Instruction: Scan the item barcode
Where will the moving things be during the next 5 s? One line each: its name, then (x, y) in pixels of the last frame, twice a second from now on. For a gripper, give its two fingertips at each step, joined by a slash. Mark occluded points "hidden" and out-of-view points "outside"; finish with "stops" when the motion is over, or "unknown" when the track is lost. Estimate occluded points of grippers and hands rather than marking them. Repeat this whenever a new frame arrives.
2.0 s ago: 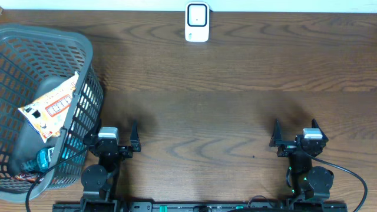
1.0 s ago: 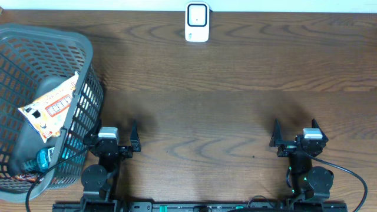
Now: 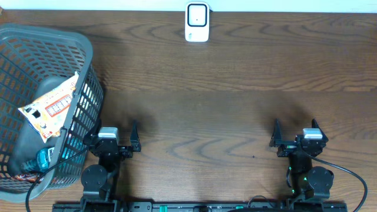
robot's left gripper: (101, 120)/(133, 121) (101, 120)/(133, 121) (100, 125)/(132, 125) (92, 123)/(127, 123) (100, 114)/(134, 115) (102, 110)/(135, 108) (85, 108)/(120, 99) (72, 87)/(109, 74) (69, 84)/(108, 74) (18, 128)/(36, 94) (36, 169)/(38, 136)

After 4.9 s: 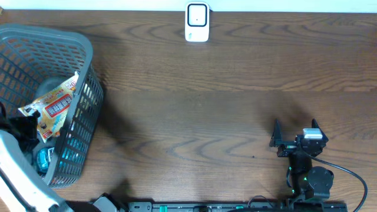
blue Listerine bottle: (45, 159) (45, 159) (45, 159) (46, 157) (38, 133) (25, 107) (84, 67) (172, 85) (184, 95) (197, 105) (203, 113)
robot's left gripper: (30, 167)/(32, 133) (54, 173)/(54, 143) (59, 169)/(58, 140) (64, 163)/(64, 146) (46, 141)/(48, 121) (23, 113)/(28, 92) (94, 74)/(107, 62) (165, 91)/(182, 87) (177, 107)/(194, 105) (194, 109)/(210, 110) (188, 114)/(213, 116)

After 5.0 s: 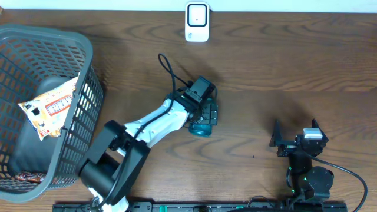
red candy bar: (34, 177) (34, 177) (34, 177) (34, 177) hidden hidden hidden hidden hidden hidden (21, 79)
yellow and white snack bag: (54, 107) (54, 107) (54, 107) (54, 108) (52, 110) (52, 110) (51, 111) (50, 113) (50, 116) stops
grey plastic basket: (42, 111) (42, 111) (42, 111) (42, 111) (39, 111) (39, 111) (39, 112) (38, 115) (38, 118) stops
robot's left gripper: (188, 114)/(213, 116) (160, 99)/(190, 98) (110, 101)/(142, 91) (85, 109)/(115, 92) (45, 118)/(81, 99) (7, 139)/(29, 104) (23, 182)/(27, 150) (35, 188)/(39, 157) (45, 188)/(47, 174) (47, 170)/(48, 169) (2, 101)/(2, 100)

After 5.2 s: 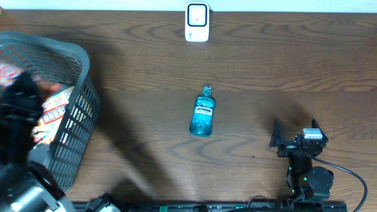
red candy bar: (21, 79) (121, 68) (171, 86) (179, 96) (185, 100) stops
yellow and white snack bag: (50, 116) (50, 116) (50, 116) (50, 116) (50, 116) (50, 116) (50, 116) (51, 115) (53, 114) (54, 110) (40, 99)
robot's left gripper: (26, 74)/(27, 73) (154, 79)/(155, 79) (174, 92)/(175, 92) (181, 107)/(182, 107) (166, 102)/(194, 101) (75, 74)/(113, 59) (19, 149)/(22, 111) (55, 138)/(50, 108) (68, 132)/(62, 106) (68, 109)/(68, 108) (41, 102)/(40, 100)

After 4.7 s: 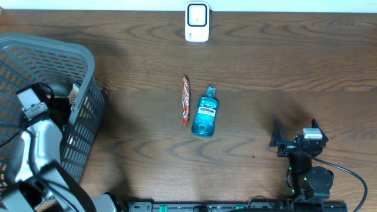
blue Listerine bottle: (206, 114) (206, 114) (206, 114) (206, 114) (206, 114) (204, 113) (193, 109) (187, 108) stops
red candy bar: (186, 101) (186, 101) (186, 101) hidden hidden (186, 101) hidden (177, 98) stops
yellow and white snack bag: (52, 108) (28, 91) (51, 61) (140, 79) (225, 104) (223, 107) (210, 99) (216, 101) stops
robot's left gripper: (66, 111)/(66, 109) (23, 98)/(23, 96) (40, 58)/(40, 57) (188, 76)/(190, 77) (229, 111)/(230, 111) (224, 112)/(226, 113) (206, 102)/(209, 103) (206, 106)/(228, 113) (194, 80)/(222, 89) (85, 73)/(122, 63) (24, 130)/(30, 95)

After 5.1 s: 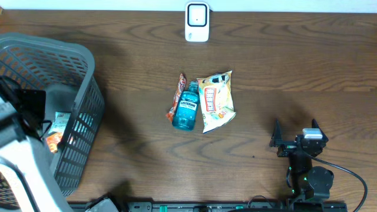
pale teal packet: (68, 124) (68, 124) (68, 124) (66, 119) (55, 90) (75, 66) (205, 66) (251, 97) (245, 107) stops
robot's left gripper: (31, 131)/(34, 98) (71, 133)/(73, 105) (78, 131)/(84, 105) (75, 120)/(75, 119) (39, 99)/(40, 98) (81, 75)/(82, 75) (211, 74)/(212, 74) (245, 104)/(246, 104) (235, 104)/(254, 108) (202, 82)/(230, 86) (58, 87)/(91, 67)

